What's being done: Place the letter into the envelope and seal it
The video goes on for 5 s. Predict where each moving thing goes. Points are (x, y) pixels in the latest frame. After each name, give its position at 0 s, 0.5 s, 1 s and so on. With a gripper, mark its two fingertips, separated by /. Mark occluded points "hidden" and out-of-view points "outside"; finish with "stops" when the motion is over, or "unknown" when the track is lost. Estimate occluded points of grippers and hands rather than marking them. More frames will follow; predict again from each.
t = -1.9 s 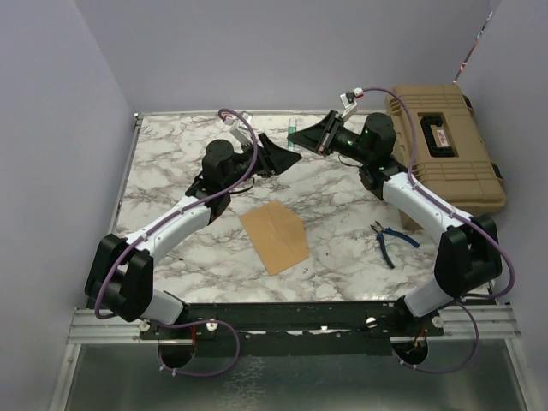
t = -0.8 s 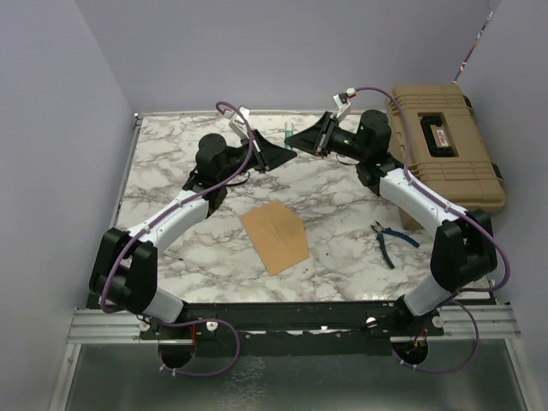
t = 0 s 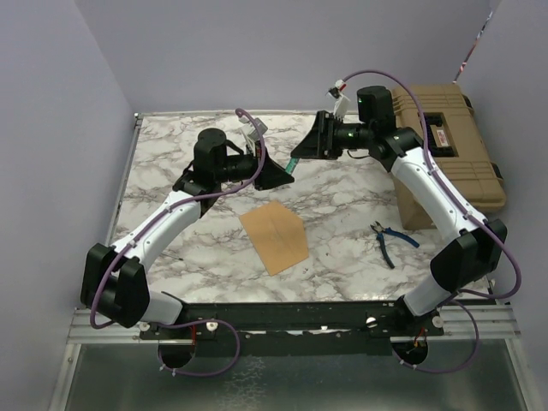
green and white glue stick: (289, 170) (287, 174) (287, 177) (288, 174) (288, 174) (286, 178) (286, 180) (284, 184) (279, 193) (278, 194) (279, 182)
robot's left gripper: (292, 176)/(293, 177) (289, 183)/(290, 185) (288, 166)/(295, 173) (296, 175)/(297, 176) (294, 176)/(296, 179) (293, 184)/(295, 187) (293, 185)/(294, 188) (292, 187)/(294, 190) (280, 204)/(281, 207) (281, 201)/(283, 203) (283, 190)/(285, 193)
robot's right gripper: (292, 154)/(300, 156) (292, 163)/(295, 164) (292, 167)/(294, 169) (292, 162)/(294, 163) (292, 163)/(296, 165) (292, 168)/(298, 171) (293, 170)/(296, 171) (295, 173)/(295, 173) (319, 151)/(320, 151) (330, 179)/(332, 179) (346, 214)/(349, 213)

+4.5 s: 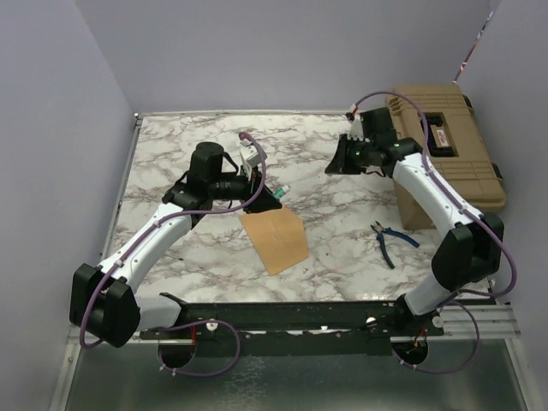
green and white glue stick: (277, 194) (279, 182) (279, 182) (278, 168) (278, 153) (285, 155) (287, 156) (287, 155) (291, 174) (292, 174) (289, 167)
robot's left gripper: (281, 202)/(282, 205) (283, 191)/(285, 193) (283, 190)/(285, 192) (284, 176)/(286, 178) (284, 155)/(286, 156) (290, 156)/(292, 158) (296, 161)/(297, 163) (296, 159)/(298, 161) (291, 168)/(296, 174) (296, 174)/(298, 177) (301, 173)/(302, 175)
robot's right gripper: (329, 172)/(331, 172) (346, 213)/(349, 213) (340, 212)/(355, 211) (324, 174)/(341, 174) (300, 137)/(309, 142) (290, 136)/(294, 139) (287, 139)/(289, 140) (287, 140)/(288, 140) (288, 159)/(289, 158) stops

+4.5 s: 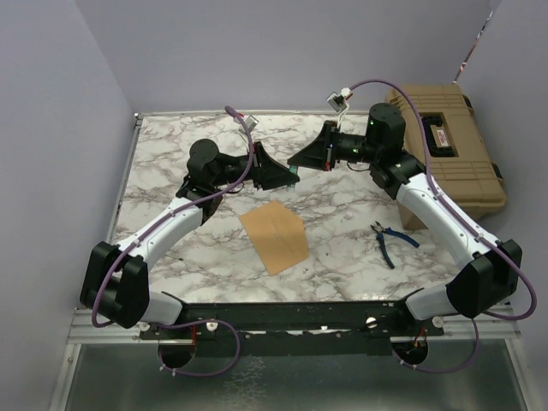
green and white glue stick: (292, 174) (289, 167) (286, 160) (278, 145) (273, 134) (267, 123) (259, 114) (258, 105) stops
robot's left gripper: (297, 175)/(299, 176) (301, 172)/(302, 174) (301, 170)/(302, 171) (285, 142)/(287, 142) (281, 130)/(282, 130) (276, 119)/(277, 119) (268, 105)/(268, 106) (266, 96)/(266, 97) (263, 94)/(263, 94) (267, 98)/(267, 96) (268, 98)/(267, 96)
robot's right gripper: (289, 161)/(289, 161) (290, 159)/(290, 158) (286, 161)/(292, 154) (287, 155)/(297, 147) (278, 149)/(283, 145) (274, 137)/(274, 137) (274, 118)/(273, 119) (283, 92)/(268, 104) (272, 112)/(280, 98) (272, 117)/(283, 101) (266, 118)/(270, 112)

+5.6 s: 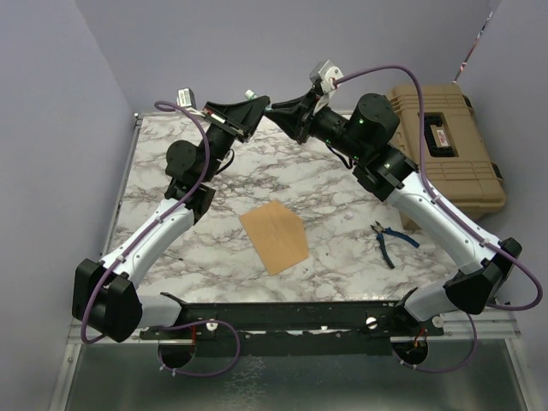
green and white glue stick: (261, 104) (254, 103) (248, 101) (247, 102) (245, 103) (242, 104) (240, 103) (239, 103) (238, 104) (237, 104) (238, 109)
robot's left gripper: (267, 98)/(267, 97) (262, 95)/(261, 94) (256, 94)/(256, 94) (253, 93)/(252, 94) (252, 93)/(252, 93) (251, 96)/(252, 97) (246, 96)/(246, 98) (246, 94)/(246, 96) (248, 97)/(248, 98) (246, 97)/(245, 98) (245, 100)/(244, 102)
robot's right gripper: (267, 111)/(269, 108) (265, 105)/(265, 104) (260, 115)/(263, 112) (259, 122)/(269, 107) (254, 109)/(256, 106) (257, 109)/(257, 111) (282, 105)/(283, 105) (273, 124)/(289, 93) (251, 127)/(261, 103) (249, 113)/(251, 108) (250, 117)/(252, 114)

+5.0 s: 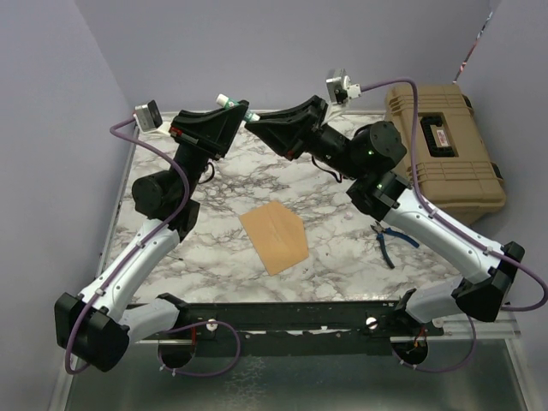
green and white glue stick: (238, 109) (253, 116) (248, 114) (250, 117) (252, 119) (251, 119) (249, 117) (244, 113) (254, 113) stops
robot's left gripper: (245, 101)/(244, 102) (258, 111)/(258, 113) (254, 108)/(255, 109) (257, 112)/(257, 113) (259, 114)/(258, 115) (259, 115)/(259, 115) (251, 113)/(251, 114) (252, 108)/(251, 109) (262, 109)/(260, 108) stops
robot's right gripper: (250, 118)/(252, 115) (268, 119)/(267, 120) (299, 107)/(293, 115) (281, 132)/(296, 97) (267, 132)/(272, 109) (264, 127)/(265, 121) (263, 119)/(263, 118) (281, 117)/(286, 97) (265, 126)/(275, 98) (260, 119)/(267, 97) (258, 120)/(263, 104)

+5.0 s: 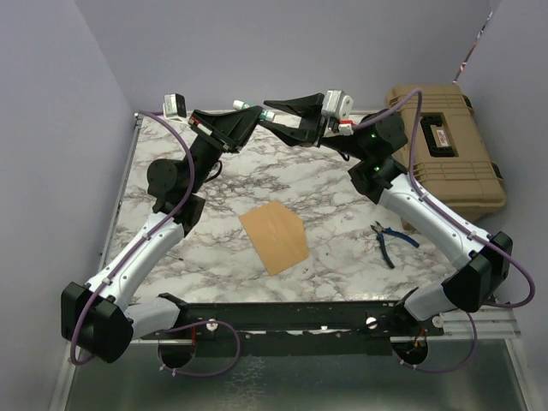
green and white glue stick: (254, 110) (253, 110) (253, 111) (253, 111) (253, 112) (254, 115) (265, 119) (272, 119) stops
robot's left gripper: (261, 107)/(260, 106) (260, 107)/(259, 106) (260, 107)/(259, 106) (260, 108)/(259, 107) (261, 108)/(259, 107) (263, 112)/(253, 105) (257, 111)/(251, 102) (263, 119)/(259, 112) (265, 119)/(263, 115) stops
robot's right gripper: (258, 120)/(263, 103) (258, 116)/(260, 108) (257, 121)/(262, 105) (258, 121)/(262, 108) (259, 118)/(261, 111) (260, 121)/(262, 114) (272, 124)/(274, 117) (280, 126)/(282, 119) (282, 128)/(283, 121) (280, 130)/(281, 123) (276, 134)/(280, 110)

